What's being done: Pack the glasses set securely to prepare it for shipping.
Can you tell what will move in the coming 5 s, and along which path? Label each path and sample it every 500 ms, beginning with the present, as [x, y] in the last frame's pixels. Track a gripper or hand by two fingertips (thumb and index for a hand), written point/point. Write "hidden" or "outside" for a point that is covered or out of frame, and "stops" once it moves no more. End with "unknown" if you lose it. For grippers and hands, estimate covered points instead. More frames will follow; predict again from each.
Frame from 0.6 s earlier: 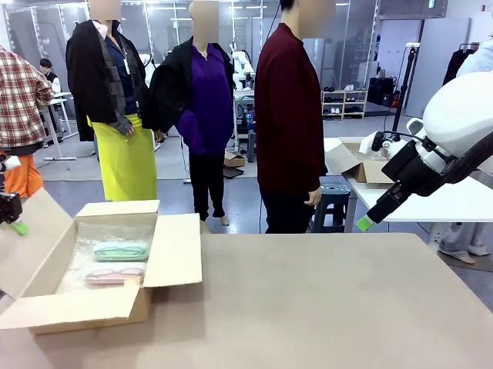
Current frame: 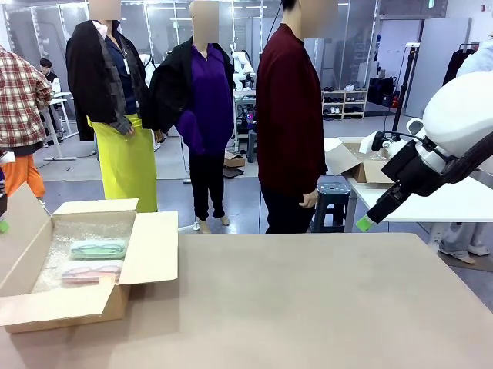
cardboard box with only bubble wrap: [367, 161] [367, 161] [368, 161] [365, 158] [342, 161] [311, 177] [282, 196] [253, 214] [240, 245] [232, 265] [230, 269]
hand on the left: [315, 203]/[308, 207] [341, 174]/[342, 178] [357, 159]/[362, 166] [342, 158]/[343, 167] [298, 160]/[291, 172] [264, 160]/[252, 173] [244, 156]/[232, 164] [225, 152]/[212, 156] [184, 184]/[171, 184] [170, 205]/[158, 206] [159, 221]/[136, 226]
hand on the right: outside outside [343, 140]/[340, 146] [342, 140]/[338, 145] [324, 144]/[325, 147] [306, 151]/[312, 153] [293, 154]/[302, 160] [280, 158]/[292, 167] [287, 194]/[296, 195] [255, 196]/[268, 198] [254, 200]/[267, 202]
robot's left gripper: [3, 232]/[2, 232] [5, 231]/[4, 231] [5, 231]/[4, 231] [13, 224]/outside outside outside stops

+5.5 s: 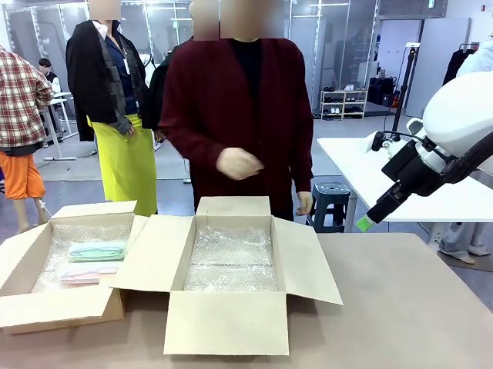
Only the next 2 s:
hand on the right: [299, 212]/[305, 214] [310, 194]/[315, 195] [311, 199]/[317, 200] [313, 205]/[318, 206] [314, 211]/[320, 211]

